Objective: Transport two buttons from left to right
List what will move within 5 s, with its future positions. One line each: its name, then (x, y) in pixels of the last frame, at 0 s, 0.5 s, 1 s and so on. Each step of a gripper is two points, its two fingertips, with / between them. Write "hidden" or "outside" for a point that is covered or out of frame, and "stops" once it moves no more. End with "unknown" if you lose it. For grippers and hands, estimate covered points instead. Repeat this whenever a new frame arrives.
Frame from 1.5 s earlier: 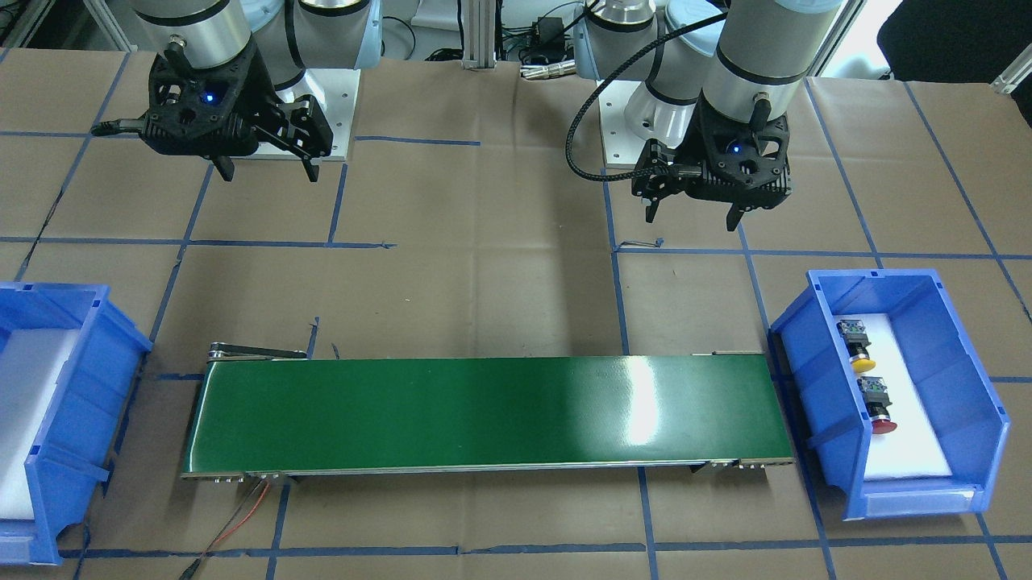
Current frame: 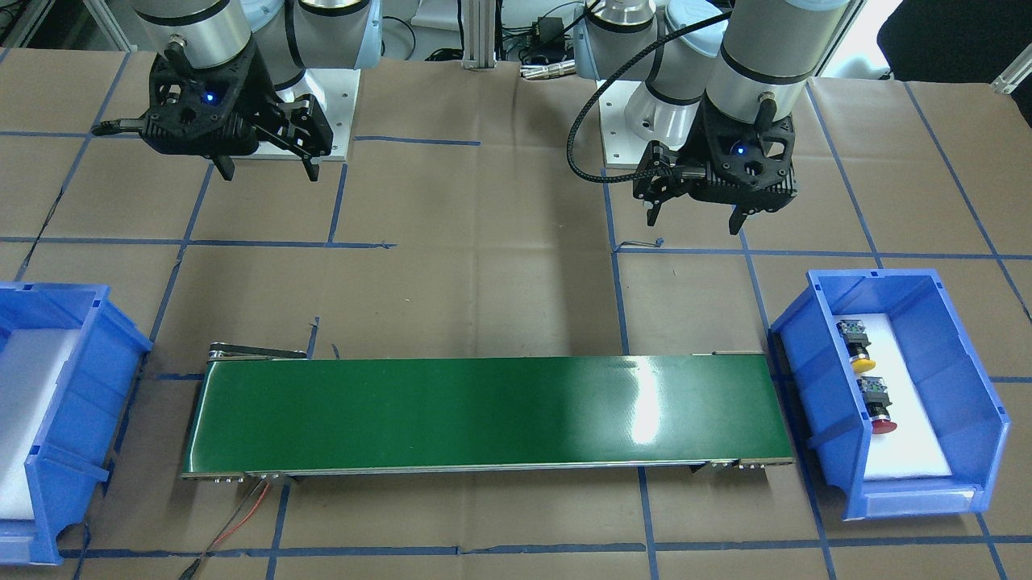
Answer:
robot's left gripper: (727, 230)/(653, 222) (732, 226)/(659, 221) (763, 239)/(695, 240) (857, 252)/(792, 252) (926, 268)/(864, 267) (932, 307)/(872, 302) (908, 329)/(850, 324) (902, 342)/(847, 338) (884, 349)/(831, 345) (867, 343)/(819, 340) (858, 342)/(836, 341)

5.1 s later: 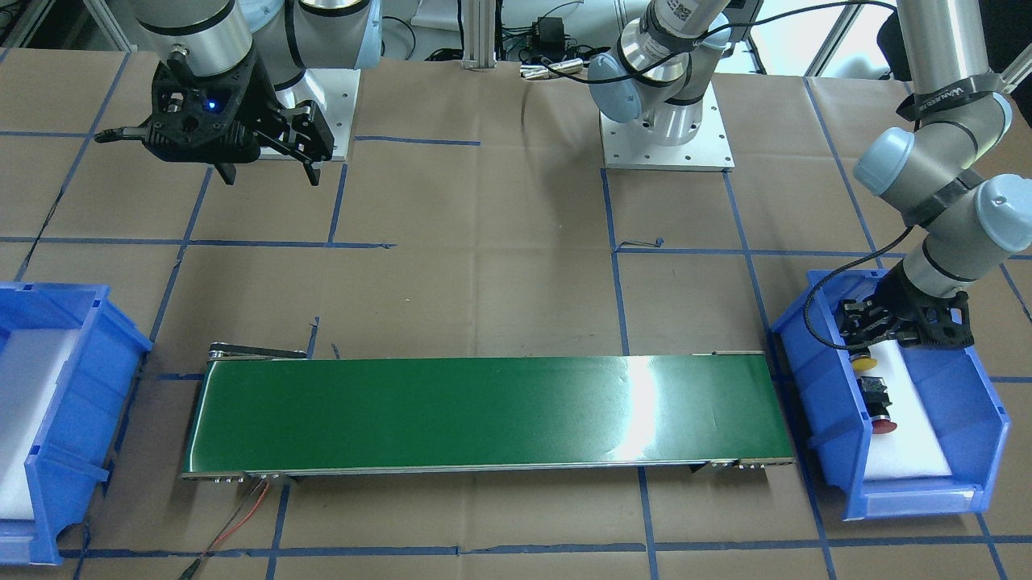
yellow push button: (856, 345) (875, 340) (894, 335) (864, 341) (755, 364) (707, 390) (694, 394) (681, 398) (667, 401) (652, 401) (635, 401)
robot's left gripper: (860, 342)/(838, 341) (890, 332)/(866, 331) (928, 312)/(902, 310) (873, 335)/(843, 333) (763, 352)/(734, 352) (716, 380)/(689, 379) (709, 391)/(683, 391) (731, 387)/(670, 388) (762, 357)/(693, 358) (806, 352)/(733, 351) (918, 349)/(847, 345)

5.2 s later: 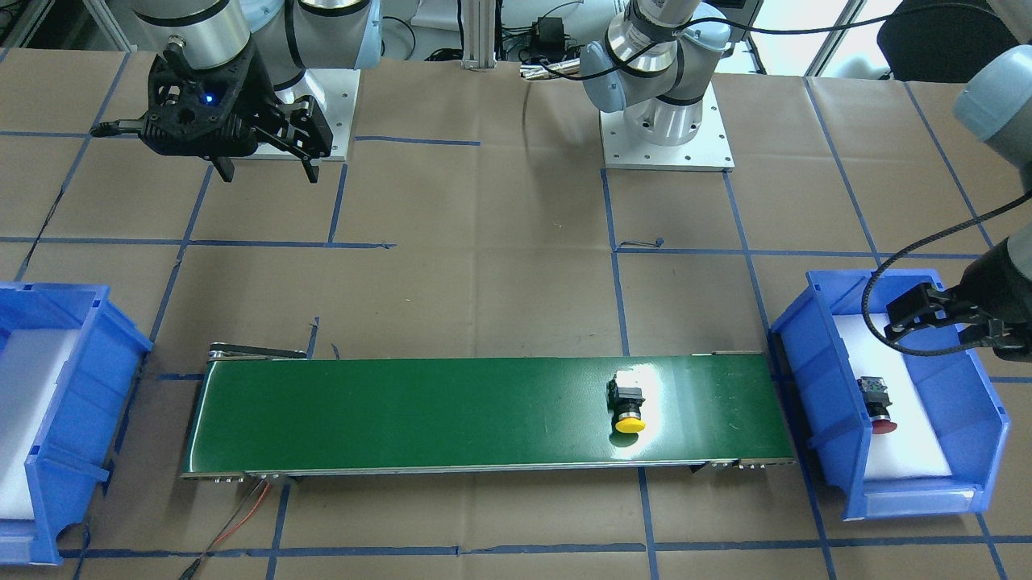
yellow push button: (627, 401) (611, 401) (594, 402) (577, 403) (559, 403) (543, 404) (525, 404) (508, 404) (491, 404) (474, 404) (457, 405)
red push button: (876, 404) (876, 404) (876, 404) (876, 404) (876, 404) (877, 403) (898, 383) (920, 362) (932, 346) (883, 359) (824, 367)
robot's left gripper: (957, 342)/(888, 337) (962, 357)/(898, 351) (944, 382)/(883, 376) (924, 393)/(866, 387) (912, 403)/(855, 397) (902, 406)/(858, 401) (901, 410)/(875, 407) (926, 384)/(898, 381) (950, 346)/(921, 342) (908, 355)/(879, 352) (820, 362)/(790, 362)
robot's right gripper: (311, 177)/(234, 176) (310, 173)/(232, 172) (310, 171)/(232, 169) (310, 167)/(231, 166) (310, 168)/(231, 166) (310, 168)/(232, 166) (311, 173)/(233, 172) (310, 173)/(231, 171) (312, 186)/(234, 184) (315, 232)/(237, 232) (317, 254)/(240, 254)

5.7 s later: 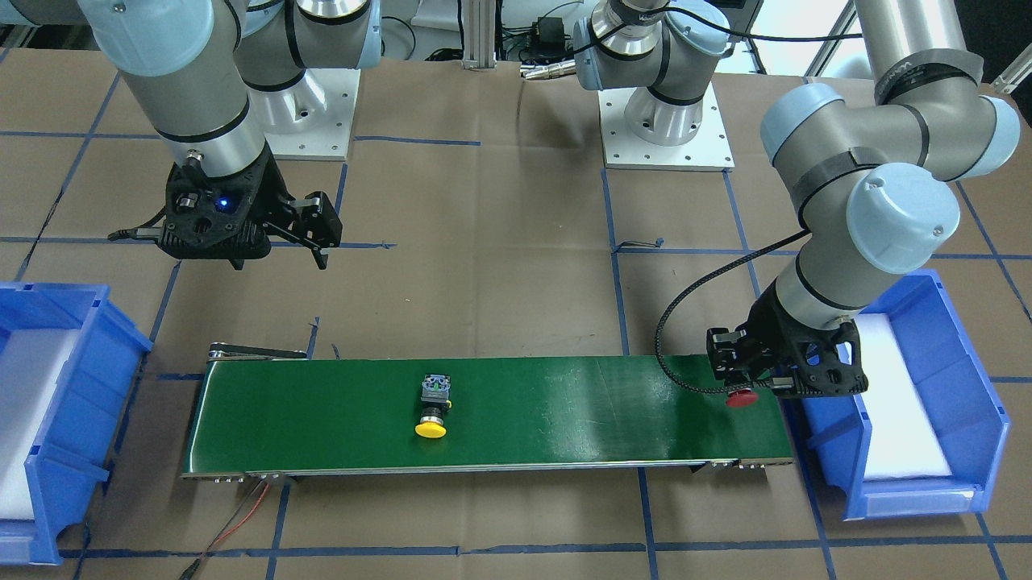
yellow push button: (434, 406) (416, 406) (399, 406) (383, 406) (367, 407) (351, 408) (334, 408) (317, 408) (299, 410) (287, 412) hidden
red push button: (737, 377) (729, 386) (722, 395) (707, 398) (688, 398) (670, 398) (655, 398) (640, 398) (624, 400) (608, 400) (593, 400)
robot's left gripper: (747, 372)/(718, 373) (737, 386)/(709, 385) (730, 392)/(703, 391) (749, 390)/(693, 389) (765, 371)/(701, 370) (746, 315)/(678, 313) (730, 244)/(660, 241) (731, 228)/(661, 224) (738, 226)/(666, 223) stops
robot's right gripper: (320, 263)/(244, 263) (326, 286)/(254, 285) (332, 318)/(262, 318) (333, 355)/(263, 354) (346, 380)/(278, 378) (358, 388)/(293, 386) (349, 397)/(286, 389) (341, 398)/(278, 389) (331, 398)/(278, 392) (291, 403)/(261, 402) (128, 356)/(91, 353)

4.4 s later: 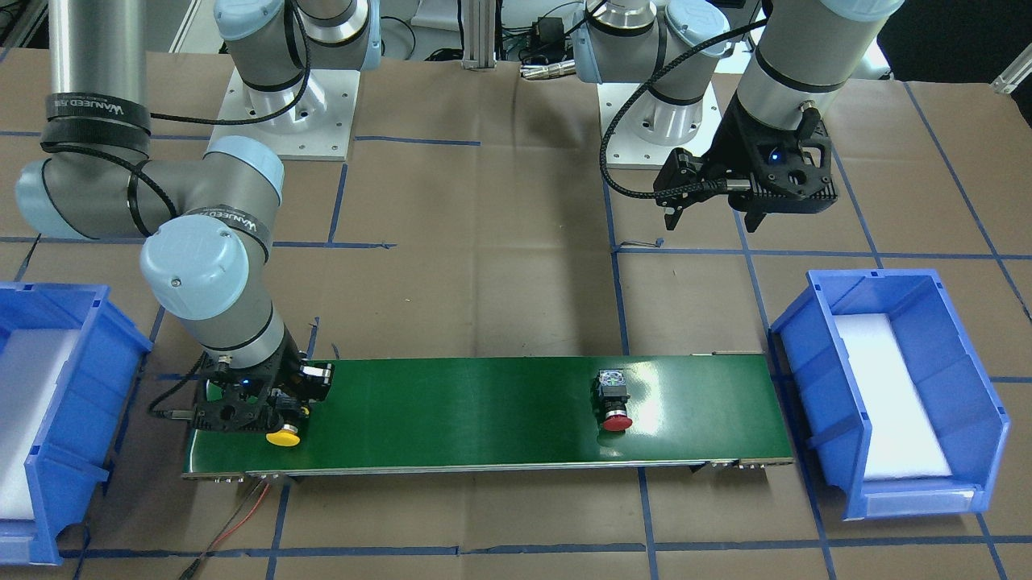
yellow push button: (287, 412) hidden hidden hidden hidden (26, 375) (37, 374) stops
red push button: (613, 400) (597, 400) (581, 401) (565, 401) (548, 401) (531, 401) (513, 401) (496, 402) (479, 402) (462, 403) (444, 403)
robot's right gripper: (307, 402)/(277, 400) (189, 372)/(154, 369) outside outside (19, 367)/outside (51, 362)/(21, 366) (57, 359)/(26, 362) (41, 360)/outside outside (1, 371)/outside (186, 366)/(97, 364)

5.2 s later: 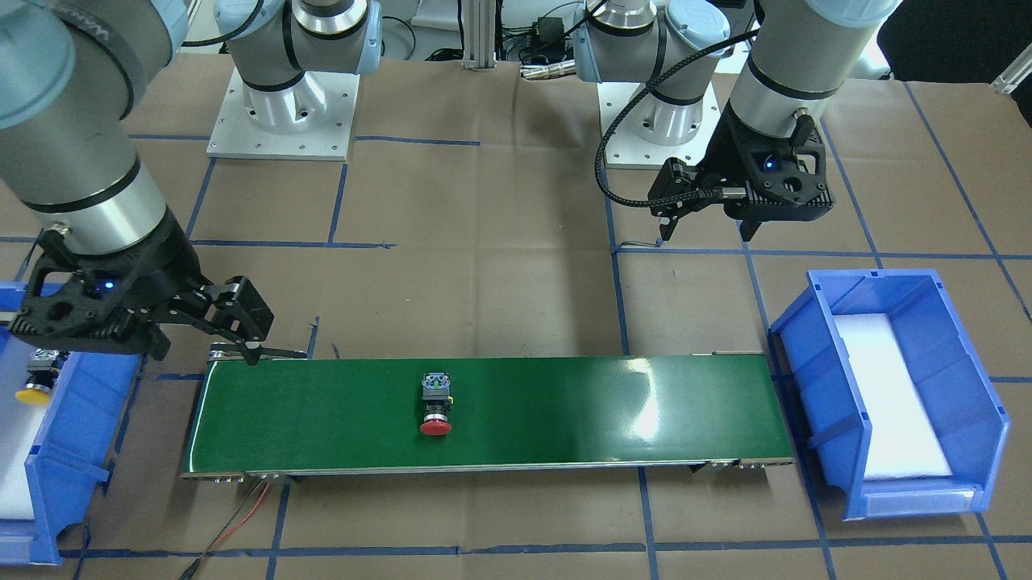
red push button: (435, 403) (419, 404) (401, 404) (383, 404) (365, 404) (347, 404) (330, 406) (311, 406) (294, 406) (284, 407) (279, 408)
robot's right gripper: (249, 356)/(163, 352) (297, 345)/(219, 341) (303, 343)/(227, 339) (307, 346)/(232, 341) (307, 353)/(233, 349) (313, 364)/(241, 360) (320, 390)/(251, 387) (326, 405)/(259, 401) (327, 407)/(262, 402) (315, 406)/(274, 404) (274, 407)/(242, 406)

